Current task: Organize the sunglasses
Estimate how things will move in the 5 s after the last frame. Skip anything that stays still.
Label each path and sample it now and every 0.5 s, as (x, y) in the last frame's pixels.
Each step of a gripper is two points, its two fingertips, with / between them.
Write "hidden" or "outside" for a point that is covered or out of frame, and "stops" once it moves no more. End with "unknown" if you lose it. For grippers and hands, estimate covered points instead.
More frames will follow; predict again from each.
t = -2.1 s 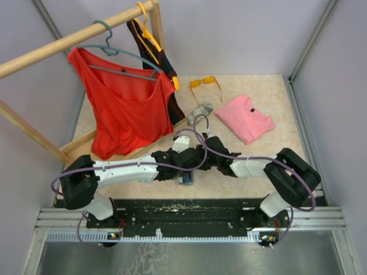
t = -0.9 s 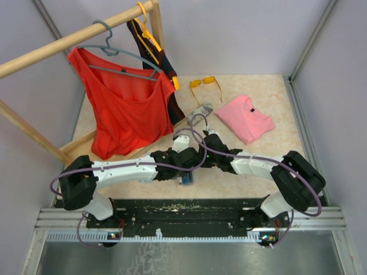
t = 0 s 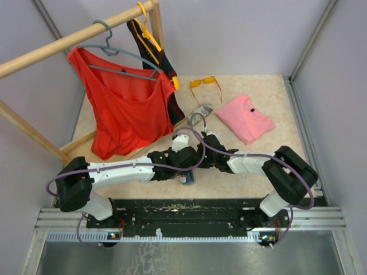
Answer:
flag-print glasses case: (186, 170) (187, 170) (187, 170) (187, 170) (186, 170) (186, 170) (185, 171) (184, 171) (185, 171) (199, 164) (251, 156)
robot's left gripper: (178, 166)/(186, 167) (179, 166)/(190, 168) (178, 166)/(190, 169) (179, 167)/(190, 169) (181, 166)/(193, 168) (183, 168)/(194, 171) (169, 154)/(181, 154) (141, 151)/(154, 148) (138, 152)/(151, 148) (137, 152)/(151, 149) (142, 154)/(156, 152)
robot's right gripper: (193, 164)/(193, 164) (192, 164)/(192, 164) (191, 164)/(192, 164) (191, 164)/(191, 164) (191, 164)/(191, 164) (190, 166)/(191, 166) (194, 158)/(200, 158) (173, 166)/(188, 159) (176, 173)/(190, 165) (190, 163)/(202, 159) (260, 143)/(272, 149)

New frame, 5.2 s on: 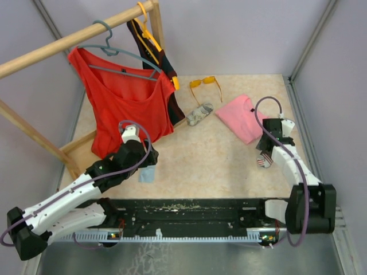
grey map-print glasses case: (200, 114) (200, 114) (200, 114) (200, 114) (200, 114) (200, 114) (201, 115) (203, 115) (207, 115) (204, 140) (202, 161)
robot's left gripper: (144, 155)/(157, 153) (145, 155)/(159, 153) (147, 156)/(160, 155) (146, 155)/(160, 154) (143, 154)/(158, 153) (142, 156)/(156, 154) (142, 157)/(157, 156) (143, 157)/(157, 156) (142, 157)/(156, 156) (144, 163)/(162, 161) (146, 167)/(164, 165)
robot's right gripper: (266, 148)/(278, 154) (267, 151)/(278, 157) (267, 149)/(280, 156) (266, 122)/(282, 129) (209, 107)/(224, 113) (192, 100)/(208, 107) (193, 107)/(209, 112) (195, 115)/(210, 118) (203, 116)/(214, 117) (202, 147)/(214, 144) (196, 163)/(208, 158)

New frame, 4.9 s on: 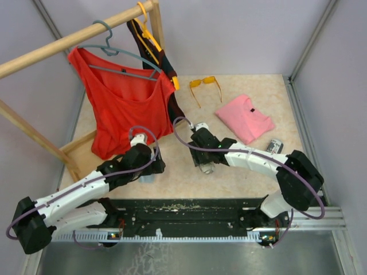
grey map-print glasses case: (202, 159) (203, 164) (204, 167) (204, 168) (203, 169) (203, 169) (203, 169) (203, 169) (203, 169) (203, 158) (201, 140)
robot's left gripper: (146, 167)/(164, 164) (147, 167)/(164, 165) (146, 166)/(163, 164) (146, 166)/(164, 165) (146, 167)/(163, 165) (146, 167)/(164, 165) (146, 167)/(164, 165) (146, 167)/(164, 165) (146, 167)/(164, 165) (147, 158)/(163, 158) (155, 138)/(168, 146)
robot's right gripper: (196, 160)/(207, 156) (198, 166)/(209, 161) (197, 167)/(211, 160) (197, 168)/(207, 161) (198, 170)/(207, 162) (197, 172)/(208, 162) (195, 169)/(206, 159) (196, 169)/(206, 160) (197, 169)/(206, 161) (196, 159)/(206, 153) (198, 142)/(208, 135)

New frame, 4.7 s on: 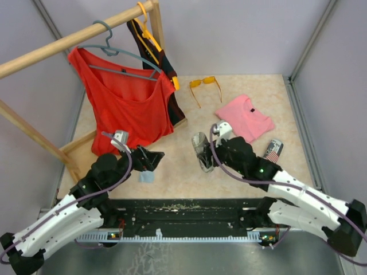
grey map-print glasses case: (202, 152) (198, 141) (190, 146) (181, 152) (181, 147) (181, 140) (183, 134) (188, 130) (194, 135) (197, 142) hidden
robot's left gripper: (148, 151)/(163, 153) (160, 133)/(171, 146) (175, 135)/(180, 155) (178, 139)/(180, 162) (180, 143)/(181, 160) (179, 140)/(181, 155) (174, 129)/(183, 137) (173, 129)/(184, 142) (160, 133)/(174, 141) (146, 141)/(163, 144) (131, 144)/(149, 144)
robot's right gripper: (199, 153)/(209, 147) (195, 143)/(204, 134) (183, 155)/(186, 141) (182, 159)/(182, 144) (180, 160)/(180, 145) (180, 155)/(182, 141) (185, 137)/(194, 129) (188, 133)/(199, 126) (198, 140)/(209, 132) (201, 151)/(210, 142) (200, 158)/(206, 148)

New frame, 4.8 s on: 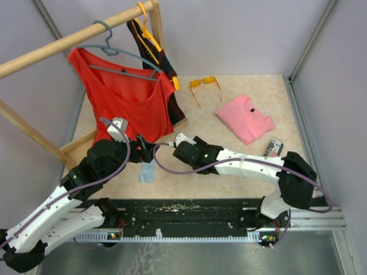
grey map-print glasses case: hidden hidden hidden hidden hidden (196, 170) (196, 170) (197, 170) (197, 170) (197, 167) (195, 158)
robot's left gripper: (142, 143)/(159, 145) (127, 143)/(145, 142) (126, 143)/(143, 142) (124, 143)/(142, 142) (123, 143)/(141, 142) (125, 147)/(142, 145) (158, 165)/(171, 166) (176, 185)/(186, 188) (185, 185)/(196, 188) (189, 181)/(198, 184) (188, 170)/(197, 172)
robot's right gripper: (202, 159)/(209, 149) (203, 161)/(208, 151) (200, 163)/(204, 153) (196, 167)/(202, 154) (188, 174)/(195, 158) (182, 161)/(195, 149) (216, 153)/(225, 151) (222, 168)/(228, 168) (217, 184)/(221, 184) (209, 179)/(212, 179) (209, 166)/(211, 166)

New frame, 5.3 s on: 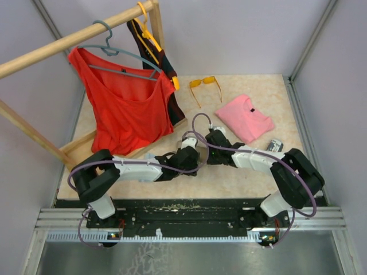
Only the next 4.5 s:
light blue cleaning cloth: (147, 168) (147, 168) hidden (147, 169) (148, 170) (157, 173) (182, 182) (187, 184) (192, 185) (187, 181)
robot's left gripper: (189, 165)/(198, 168) (189, 161)/(198, 164) (162, 162)/(173, 164) (133, 179)/(148, 172) (140, 176)/(145, 173) (154, 176)/(154, 176) (188, 185)/(188, 185) (203, 186)/(203, 186) (183, 183)/(183, 183) (173, 172)/(176, 174)
robot's right gripper: (208, 160)/(210, 160) (208, 153)/(211, 153) (213, 142)/(219, 142) (213, 150)/(220, 149) (213, 150)/(220, 150) (214, 149)/(221, 149) (216, 150)/(223, 149) (217, 150)/(224, 149) (216, 151)/(223, 151) (213, 155)/(221, 155)

